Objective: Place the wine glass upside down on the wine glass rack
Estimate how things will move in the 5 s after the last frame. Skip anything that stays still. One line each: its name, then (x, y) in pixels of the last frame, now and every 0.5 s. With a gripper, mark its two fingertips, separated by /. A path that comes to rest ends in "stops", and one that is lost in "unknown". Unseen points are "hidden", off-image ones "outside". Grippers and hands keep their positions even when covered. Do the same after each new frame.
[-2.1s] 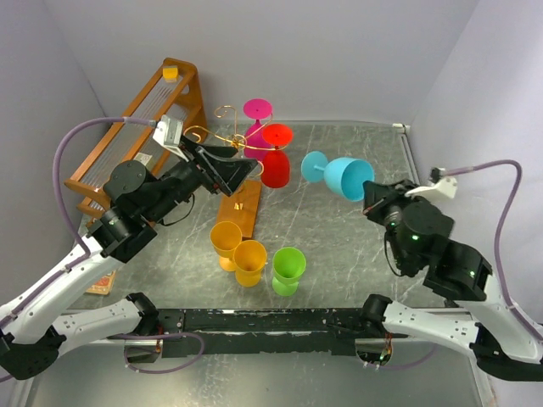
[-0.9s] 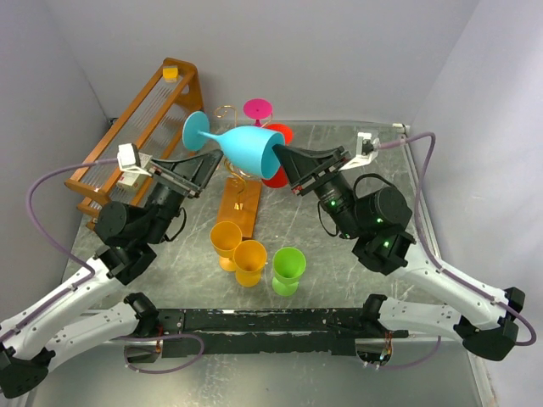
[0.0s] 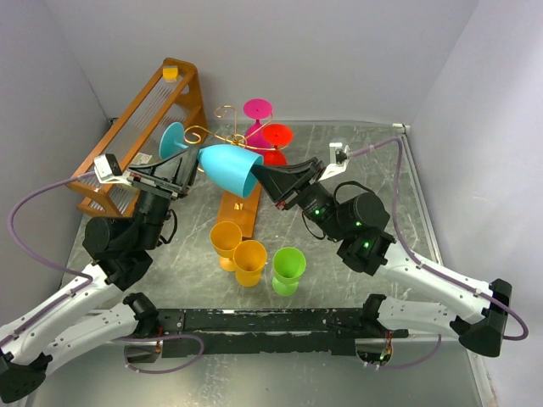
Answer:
blue wine glass: (219, 162) (219, 166) (208, 147) (198, 143) (203, 150) (204, 151) (205, 135) (213, 122) (210, 131) (194, 128) (178, 126)
robot's left gripper: (198, 145)/(195, 144) (191, 142)/(191, 142) (179, 123)/(179, 123) (191, 125)/(191, 125) (202, 135)/(202, 135) (204, 138)/(204, 138) (193, 134)/(213, 146) (188, 134)/(208, 143) (195, 138)/(205, 141) (191, 130)/(191, 130) (192, 117)/(192, 117)
robot's right gripper: (252, 166)/(253, 165) (248, 170)/(249, 169) (260, 155)/(280, 153) (263, 125)/(286, 127) (218, 117)/(235, 118) (204, 125)/(209, 126) (208, 119)/(209, 119) (219, 112)/(219, 112) (215, 123)/(216, 123) (211, 127)/(216, 126) (237, 121)/(253, 123)

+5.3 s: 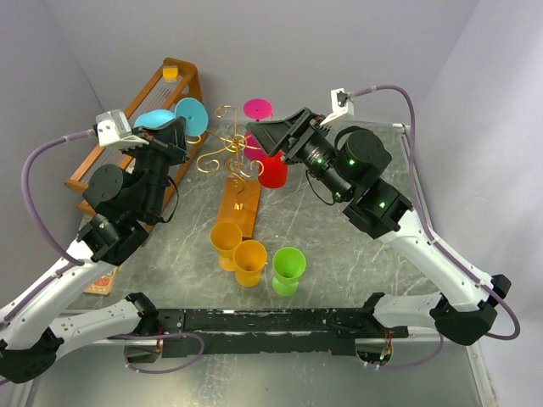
blue wine glass: (167, 124) (166, 145) (183, 154) (192, 153) (190, 149) (187, 145) (184, 143) (184, 151) (187, 152) (191, 155) (196, 160)
robot's left gripper: (181, 117)/(181, 117) (174, 134)/(174, 134) (187, 143)/(187, 143) (195, 141)/(195, 141) (195, 133)/(195, 133) (190, 129)/(190, 129) (179, 126)/(179, 126) (181, 137)/(181, 137) (180, 145)/(181, 144) (173, 156)/(185, 151) (164, 156)/(183, 149)
robot's right gripper: (250, 123)/(266, 127) (257, 129)/(275, 134) (262, 132)/(280, 138) (263, 132)/(281, 138) (263, 133)/(281, 140) (264, 135)/(282, 141) (265, 138)/(283, 144) (264, 157)/(284, 161) (271, 176)/(295, 174) (273, 189)/(296, 184) (274, 192)/(297, 189)

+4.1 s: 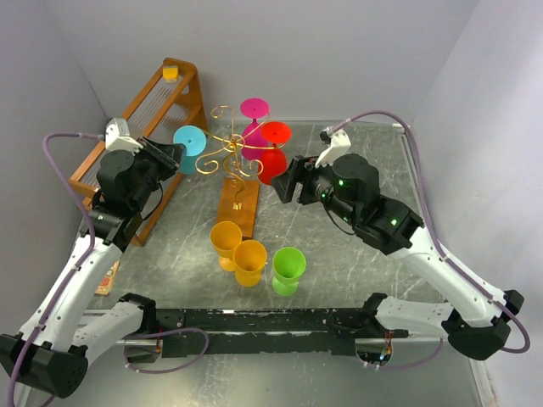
blue wine glass: (187, 152) (192, 156) (197, 161) stops
yellow wine glass: (249, 262) (249, 262) (249, 262) (249, 262) (249, 262) (249, 262) (246, 263) (245, 260) (238, 239) (238, 176) (225, 138)
robot's left gripper: (179, 147)/(181, 146) (171, 157)/(185, 151) (160, 155)/(181, 148) (142, 170)/(168, 166) (144, 190)/(167, 190) (152, 197)/(173, 197) (152, 197)/(173, 198) (154, 199)/(174, 200) (136, 181)/(148, 183) (142, 141)/(142, 141) (174, 132)/(173, 126)
robot's right gripper: (272, 178)/(295, 175) (273, 191)/(297, 186) (274, 192)/(297, 189) (282, 216)/(305, 213) (255, 245)/(271, 237) (258, 248)/(264, 244) (255, 245)/(256, 245) (256, 242)/(257, 241) (260, 217)/(261, 216) (275, 163)/(276, 162) (261, 135)/(262, 135)

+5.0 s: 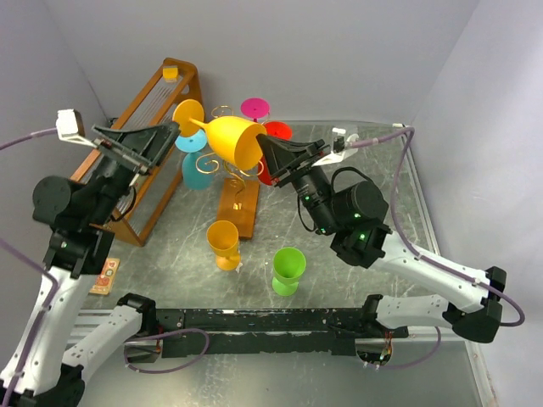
yellow wine glass: (224, 137) (216, 133) (209, 129) (200, 130) (198, 139) (197, 151) (185, 169) (187, 176) (189, 182) (187, 182) (206, 183)
robot's left gripper: (177, 129)/(176, 122) (185, 117)/(183, 111) (183, 118)/(181, 108) (183, 113)/(182, 108) (179, 109)/(179, 109) (172, 124)/(172, 124) (181, 151)/(181, 151) (188, 165)/(188, 165) (191, 169)/(191, 169) (187, 170)/(190, 172) (175, 183)/(190, 191)
robot's right gripper: (260, 134)/(261, 134) (245, 129)/(246, 129) (243, 126)/(244, 126) (235, 132)/(236, 132) (230, 154)/(233, 152) (241, 158)/(265, 152) (241, 153)/(263, 144) (194, 150)/(209, 149) (194, 159)/(200, 163) (195, 168)/(195, 169) (216, 173)/(216, 174)

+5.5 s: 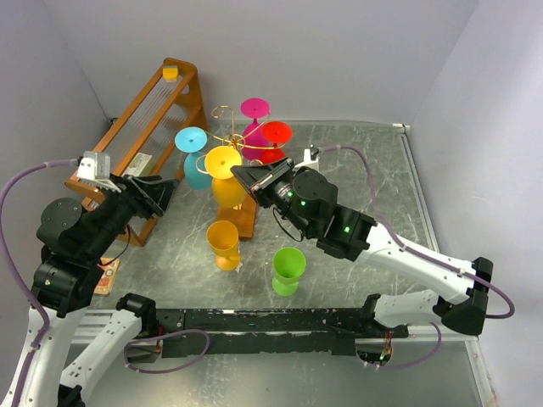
yellow wine glass: (227, 177) (223, 170) (215, 170) (207, 170) (208, 173) (213, 180) (218, 186) (219, 188) (218, 188) stops
robot's left gripper: (159, 175)/(176, 178) (142, 171)/(160, 170) (139, 171)/(158, 169) (138, 171)/(156, 169) (137, 170)/(156, 168) (138, 170)/(156, 168) (140, 169)/(157, 166) (140, 164)/(157, 161) (134, 161)/(157, 159) (132, 162)/(158, 161) (129, 164)/(156, 163)
robot's right gripper: (234, 168)/(234, 169) (224, 158)/(225, 159) (215, 158)/(216, 159) (204, 158)/(204, 159) (207, 164)/(208, 165) (222, 163)/(223, 164) (225, 166)/(226, 168) (227, 166)/(232, 171) (249, 170)/(261, 177) (284, 225)/(309, 225) (293, 255)/(310, 251)

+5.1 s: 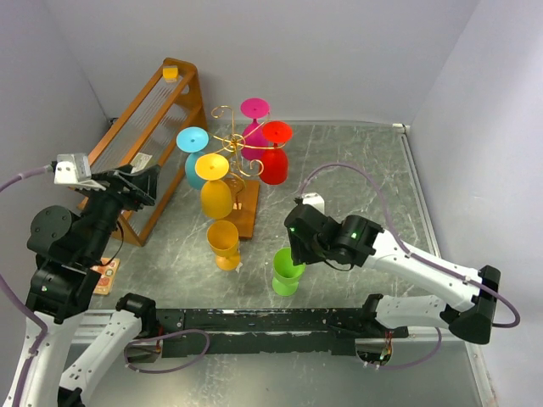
green wine glass: (288, 270) (292, 256) (299, 231) (305, 205) (284, 168) (252, 139) (232, 135) (213, 149) (205, 151) (200, 151) (195, 153)
robot's left gripper: (130, 164)/(157, 164) (136, 164)/(162, 166) (159, 164)/(184, 177) (173, 156)/(193, 170) (176, 155)/(191, 166) (180, 143)/(185, 144) (191, 138)/(189, 135) (182, 137)/(178, 137) (173, 135)/(170, 134) (176, 135)/(176, 132) (177, 132)/(176, 130)
robot's right gripper: (294, 256)/(308, 252) (303, 255)/(304, 255) (319, 229)/(320, 229) (333, 203)/(334, 202) (315, 170)/(316, 169) (284, 141)/(285, 140) (266, 137)/(267, 137) (245, 149)/(246, 149) (235, 156)/(236, 155) (231, 156)/(232, 155) (222, 165)/(223, 164)

